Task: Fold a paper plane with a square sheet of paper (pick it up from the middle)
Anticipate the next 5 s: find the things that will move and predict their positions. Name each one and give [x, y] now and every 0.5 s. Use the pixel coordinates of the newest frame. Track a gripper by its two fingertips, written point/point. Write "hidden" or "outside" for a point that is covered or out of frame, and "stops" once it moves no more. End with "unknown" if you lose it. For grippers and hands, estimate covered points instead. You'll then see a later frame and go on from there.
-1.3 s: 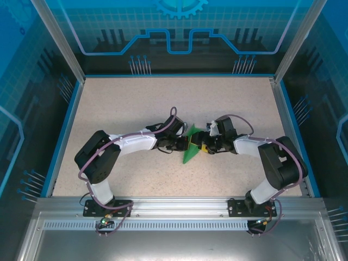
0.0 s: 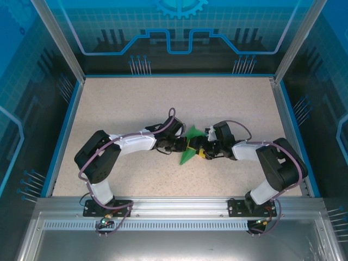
green paper plane: [191, 143] [192, 143] [192, 143] [192, 143] [192, 143] [191, 143] [191, 143] [193, 142] [193, 142] [195, 142] [199, 141]
robot's right gripper: [188, 146]/[196, 152] [187, 145]/[194, 153] [189, 145]/[197, 151] [189, 147]/[197, 155] [187, 144]/[195, 152] [185, 143]/[192, 152] [187, 148]/[192, 152] [189, 151]/[193, 154] [189, 150]/[191, 152] [189, 149]/[190, 150] [199, 150]/[199, 150]

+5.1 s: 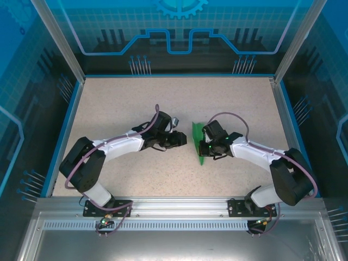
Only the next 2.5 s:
green paper plane: [200, 141] [199, 145] [198, 147] [195, 147] stops
robot's left gripper: [181, 143]/[186, 142] [168, 144]/[174, 142] [167, 145]/[173, 143] [166, 146]/[173, 144] [155, 133]/[169, 134] [124, 126]/[144, 128]
robot's right gripper: [201, 151]/[201, 151] [200, 155]/[202, 155] [200, 155]/[201, 155] [199, 155]/[201, 154] [195, 144]/[204, 140] [211, 130]/[228, 125]

